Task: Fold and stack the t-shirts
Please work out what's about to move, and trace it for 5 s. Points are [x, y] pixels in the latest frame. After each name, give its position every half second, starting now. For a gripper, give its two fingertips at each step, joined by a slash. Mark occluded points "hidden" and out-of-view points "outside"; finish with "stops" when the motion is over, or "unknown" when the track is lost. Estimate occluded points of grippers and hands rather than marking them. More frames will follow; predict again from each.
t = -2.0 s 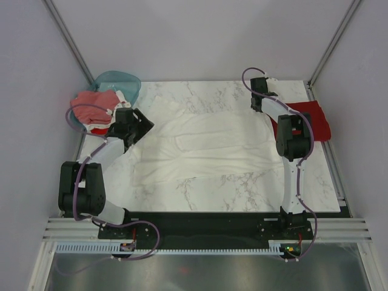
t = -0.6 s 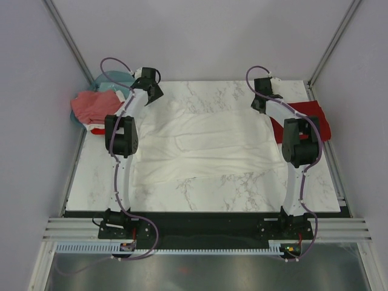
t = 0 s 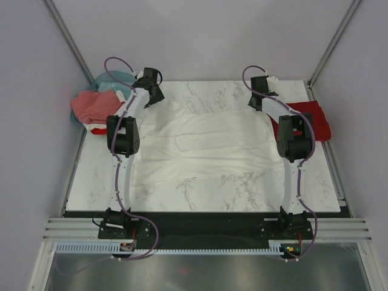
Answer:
white t-shirt: [203, 143] [203, 143] [203, 143] [203, 143] [204, 143] [204, 143] [205, 145] [205, 147] [206, 153] [207, 156] [207, 156]
robot's left gripper: [149, 106]/[160, 101] [150, 108]/[160, 103] [151, 108]/[158, 104] [154, 106]/[154, 106] [151, 100]/[151, 100] [150, 104]/[150, 104] [144, 104]/[144, 104] [141, 111]/[141, 111] [145, 122]/[145, 122] [143, 142]/[143, 142] [141, 154]/[148, 151]
robot's right gripper: [256, 104]/[263, 107] [261, 109]/[261, 109] [262, 111]/[262, 111] [262, 110]/[262, 110] [267, 110]/[267, 110] [268, 109]/[268, 109] [273, 111]/[273, 111] [278, 114]/[278, 114] [281, 125]/[281, 125] [282, 133]/[282, 133] [284, 141]/[292, 147]

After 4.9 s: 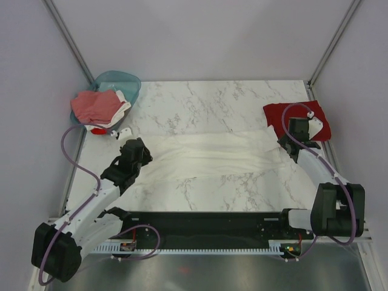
robot's left gripper: [141, 154]/[148, 151] [145, 149]/[158, 144] [139, 152]/[148, 147] [136, 150]/[147, 143] [139, 146]/[147, 139] [137, 147]/[140, 144] stops
robot's right gripper: [284, 141]/[291, 147] [272, 134]/[280, 139] [274, 148]/[276, 149] [239, 135]/[247, 137] [182, 137]/[190, 136] [167, 144]/[174, 142] [169, 145]/[170, 145] [175, 167]/[177, 165] [175, 172]/[184, 167] [155, 167]/[162, 161] [155, 163]/[160, 157]

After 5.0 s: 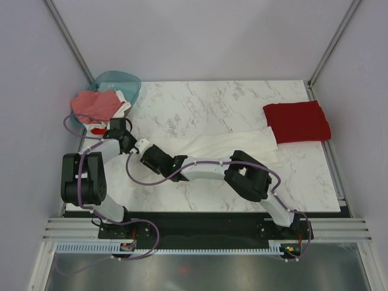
robot's left gripper: [136, 147]/[138, 145] [136, 147]/[138, 146] [136, 147]/[138, 146] [132, 149]/[137, 144] [131, 158]/[139, 151] [147, 172]/[153, 167] [142, 173]/[149, 169] [148, 173]/[149, 173] [150, 175]/[152, 174] [135, 182]/[148, 168] [142, 190]/[152, 175]
robot's right gripper: [155, 163]/[160, 157] [159, 167]/[159, 167] [160, 185]/[164, 178] [174, 167]/[180, 162] [178, 171]/[184, 169] [180, 171]/[180, 171] [180, 172]/[180, 172] [180, 172]/[180, 172] [180, 171]/[181, 171] [183, 168]/[187, 167] [187, 156]/[194, 155]

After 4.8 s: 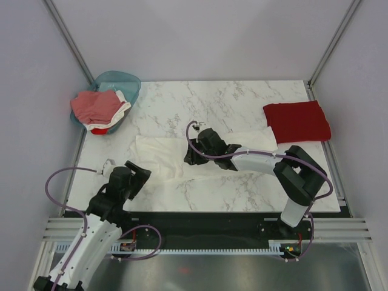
white t-shirt: [206, 158] [206, 158] [206, 158] [215, 148] [214, 133] [212, 130] [207, 134] [200, 140] [194, 154] stops
robot's left gripper: [139, 186]/[149, 172] [145, 187]/[155, 171] [146, 179]/[151, 167] [152, 152]/[152, 151] [160, 118]/[160, 118] [151, 114]/[151, 114] [153, 113]/[153, 113] [157, 110]/[157, 110] [168, 106]/[168, 106] [184, 101]/[184, 100] [168, 107]/[182, 98]
robot's right gripper: [185, 160]/[191, 158] [189, 156]/[199, 154] [195, 157]/[205, 156] [207, 153]/[218, 150] [233, 155]/[246, 154] [242, 155]/[254, 155] [247, 158]/[249, 158] [213, 187]/[213, 187] [179, 182]/[188, 177] [211, 141]/[219, 141] [209, 147]/[219, 147]

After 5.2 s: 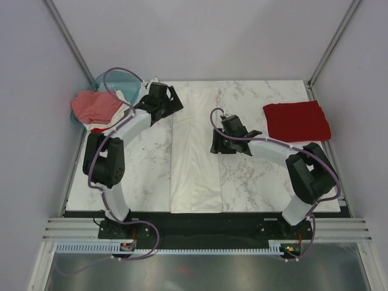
white t-shirt: [196, 153] [196, 153] [196, 153] [196, 153] [196, 153] [196, 153] [195, 143] [195, 131] [196, 127] stops
robot's left gripper: [165, 114]/[181, 106] [157, 173]/[174, 168] [162, 195]/[176, 193] [164, 205]/[176, 203] [168, 208]/[173, 207] [173, 205]/[173, 205] [178, 171]/[178, 171] [175, 143]/[175, 143] [176, 126]/[177, 125] [164, 141]/[180, 134] [175, 150]/[186, 145]
robot's right gripper: [211, 151]/[221, 151] [216, 186]/[225, 184] [217, 200]/[225, 199] [220, 205]/[220, 205] [220, 205]/[220, 205] [218, 202]/[218, 202] [216, 165]/[216, 165] [214, 139]/[214, 139] [213, 125]/[213, 125] [218, 130]/[229, 133] [209, 139]/[212, 140]

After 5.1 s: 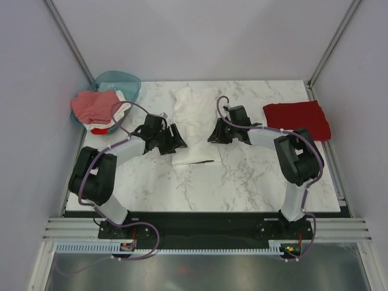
white t-shirt: [196, 127] [201, 126] [201, 126] [200, 126] [200, 128] [201, 130] [200, 130] [200, 126] [199, 136] [199, 146] [200, 144]
robot's left gripper: [176, 151]/[186, 146] [168, 152]/[179, 147] [171, 153]/[183, 149] [174, 157]/[186, 154] [170, 167]/[182, 164] [173, 169]/[184, 166] [182, 169]/[182, 169] [182, 156]/[182, 156] [176, 164]/[176, 164] [176, 179]/[176, 179] [177, 168]/[177, 168]
robot's right gripper: [209, 140]/[212, 141] [219, 139]/[223, 141] [224, 140]/[233, 143] [227, 154]/[232, 155] [225, 163]/[225, 163] [224, 164]/[224, 164] [223, 164]/[223, 164] [218, 150]/[218, 150] [225, 160]/[225, 160] [229, 172]/[229, 172] [229, 155]/[229, 155]

